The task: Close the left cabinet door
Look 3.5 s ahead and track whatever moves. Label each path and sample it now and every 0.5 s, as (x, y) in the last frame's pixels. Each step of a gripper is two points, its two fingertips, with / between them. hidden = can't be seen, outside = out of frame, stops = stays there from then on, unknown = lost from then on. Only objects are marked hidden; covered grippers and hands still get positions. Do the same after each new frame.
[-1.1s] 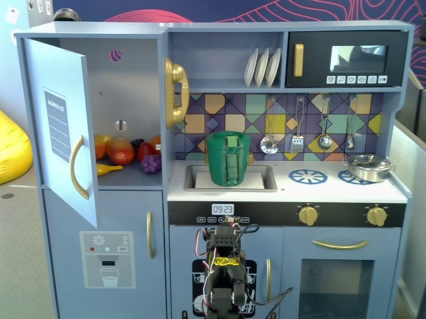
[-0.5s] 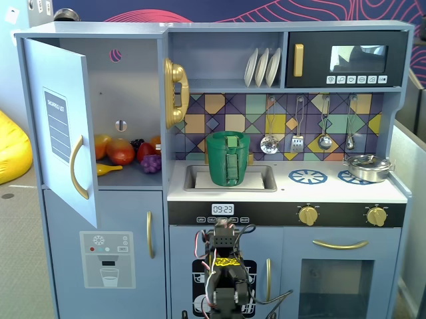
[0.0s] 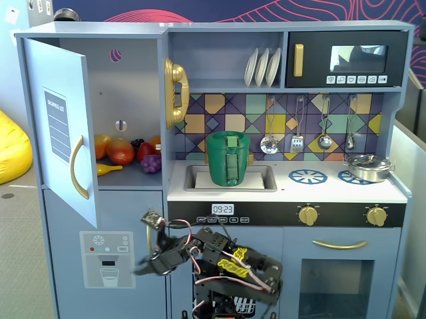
blue cabinet door with shopping list: (61, 128) (61, 128) (61, 128) (70, 124) (82, 119) (93, 114) stops
black robot gripper: (133, 272)/(137, 265) (89, 257)/(92, 249) (44, 242)/(47, 232) (63, 232)/(65, 224) (97, 223)/(100, 217) (132, 214)/(134, 210) (188, 237)/(189, 232) (225, 256)/(225, 249)

